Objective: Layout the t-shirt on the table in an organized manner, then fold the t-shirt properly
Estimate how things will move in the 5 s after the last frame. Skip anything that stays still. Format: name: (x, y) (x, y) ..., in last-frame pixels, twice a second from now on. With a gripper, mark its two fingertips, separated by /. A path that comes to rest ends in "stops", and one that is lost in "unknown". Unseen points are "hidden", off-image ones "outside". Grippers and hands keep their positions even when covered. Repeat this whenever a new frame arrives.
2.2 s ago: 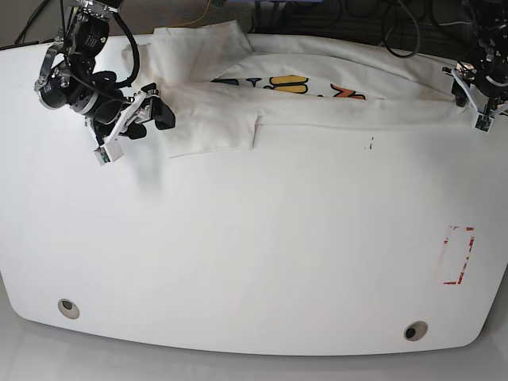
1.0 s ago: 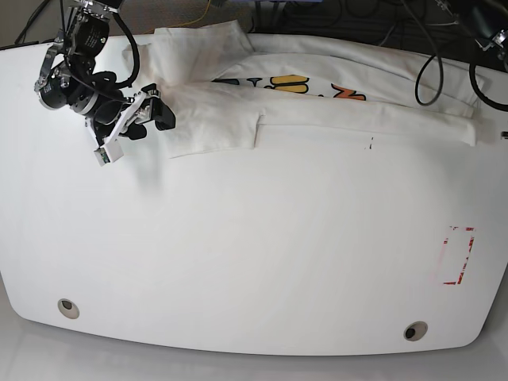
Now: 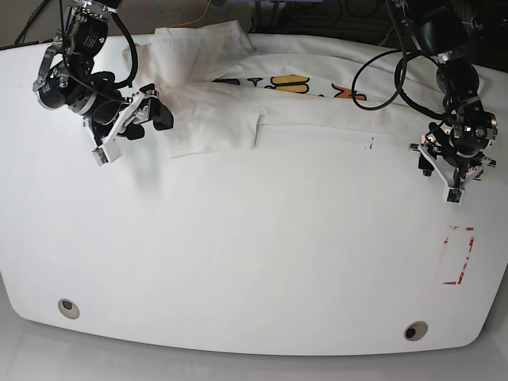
robot's left gripper: (452, 183)/(428, 178) (453, 158)/(429, 153) (474, 148)/(449, 142) (479, 137)/(455, 131) (478, 180)/(453, 175) (461, 173)/(437, 170) (464, 154)/(440, 149) (470, 145)/(446, 138) (480, 132)/(456, 125) (486, 115)/(462, 107) (499, 120)/(475, 113)

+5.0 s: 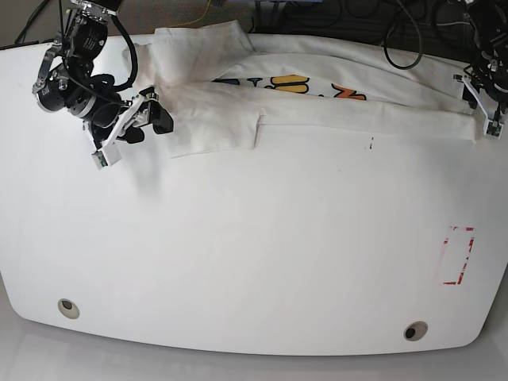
white printed t-shirt: (284, 89) (284, 89) (284, 89) (284, 89) (284, 89) (287, 90) (294, 90) (300, 88) stops
robot's left gripper: (499, 120)/(475, 113) (489, 147)/(465, 140) (478, 150)/(455, 142) (478, 148)/(455, 140) (472, 146)/(460, 142) (469, 144)/(466, 143) (484, 144)/(481, 143) (493, 123)/(490, 122) (494, 118)/(491, 117) (481, 95)/(470, 92) (483, 95)/(469, 91)
robot's right gripper: (168, 133)/(144, 140) (168, 133)/(144, 140) (168, 133)/(143, 140) (169, 133)/(144, 140) (169, 133)/(145, 140) (169, 133)/(144, 140) (169, 133)/(144, 140) (169, 134)/(144, 141) (169, 133)/(144, 141) (173, 162)/(151, 166) (179, 170)/(159, 168)

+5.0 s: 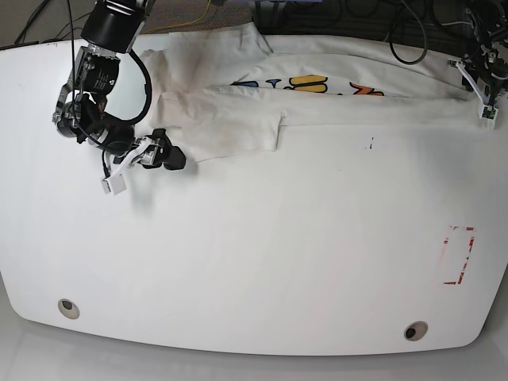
robot's left gripper: (483, 95)/(469, 91) (481, 95)/(467, 91) (480, 96)/(466, 92) (480, 96)/(466, 92) (480, 97)/(466, 93) (477, 100)/(463, 95) stops
robot's right gripper: (179, 170)/(159, 168) (186, 159)/(168, 155) (211, 153)/(193, 151) (219, 149)/(206, 149) (234, 151)/(234, 151) (282, 120)/(282, 120) (274, 90)/(272, 94) (260, 55)/(257, 63) (243, 70)/(235, 92) (253, 119)/(240, 139) (263, 95)/(250, 114)

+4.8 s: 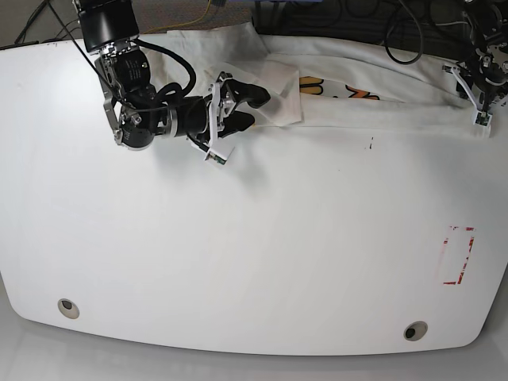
white printed t-shirt: (303, 83) (303, 83) (302, 83) (301, 84) (299, 85) (296, 87) (294, 88) (293, 89) (287, 99) (274, 121) (265, 132)
robot's left gripper: (476, 102)/(461, 98) (475, 103)/(461, 98) (473, 104)/(459, 99) (472, 108)/(458, 103) (465, 111)/(452, 106) (459, 118)/(450, 115) (455, 124)/(446, 121) (454, 121)/(445, 118) (444, 125)/(435, 121) (423, 139)/(414, 134) (418, 153)/(409, 149)
robot's right gripper: (264, 104)/(251, 123) (262, 89)/(248, 108) (257, 84)/(243, 100) (264, 77)/(249, 93) (256, 93)/(240, 111) (235, 102)/(228, 109) (230, 85)/(229, 85) (212, 76)/(211, 76) (202, 87)/(202, 87) (180, 110)/(180, 110) (161, 129)/(161, 129)

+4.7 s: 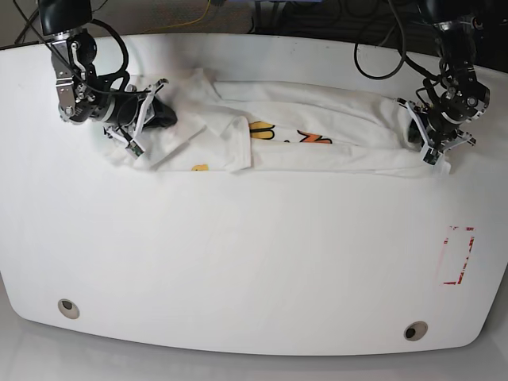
white printed t-shirt: (268, 129) (263, 133) (257, 137) stops
robot's left gripper: (419, 146)/(410, 141) (418, 153)/(410, 149) (419, 149)/(410, 145) (434, 156)/(425, 152) (436, 160)/(427, 155) (435, 160)/(426, 155) (435, 159)/(426, 155) (435, 160)/(426, 155) (435, 159)/(426, 155) (433, 155)/(424, 150) (433, 154)/(424, 149)
robot's right gripper: (169, 121)/(169, 121) (160, 130)/(160, 130) (158, 147)/(138, 159) (198, 145)/(179, 160) (214, 138)/(195, 154) (227, 124)/(210, 139) (218, 130)/(217, 130) (219, 116)/(218, 117) (207, 104)/(206, 105) (196, 98)/(195, 99) (198, 72)/(185, 89)

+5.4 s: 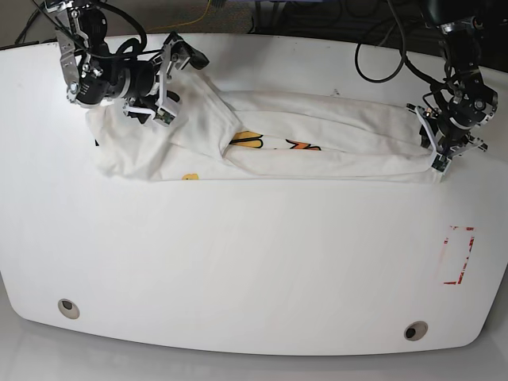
robot's left gripper: (433, 154)/(424, 150) (433, 154)/(424, 150) (433, 155)/(424, 150) (433, 169)/(424, 164) (434, 168)/(424, 163) (456, 185)/(446, 181) (456, 195)/(441, 191) (424, 213)/(406, 205) (422, 195)/(404, 187) (441, 158)/(423, 151) (465, 138)/(448, 131)
robot's right gripper: (205, 68)/(179, 100) (170, 136)/(138, 157) (163, 149)/(140, 161) (167, 152)/(165, 153) (168, 144)/(166, 145) (162, 144)/(161, 145) (163, 144)/(162, 145) (173, 143)/(171, 144) stops

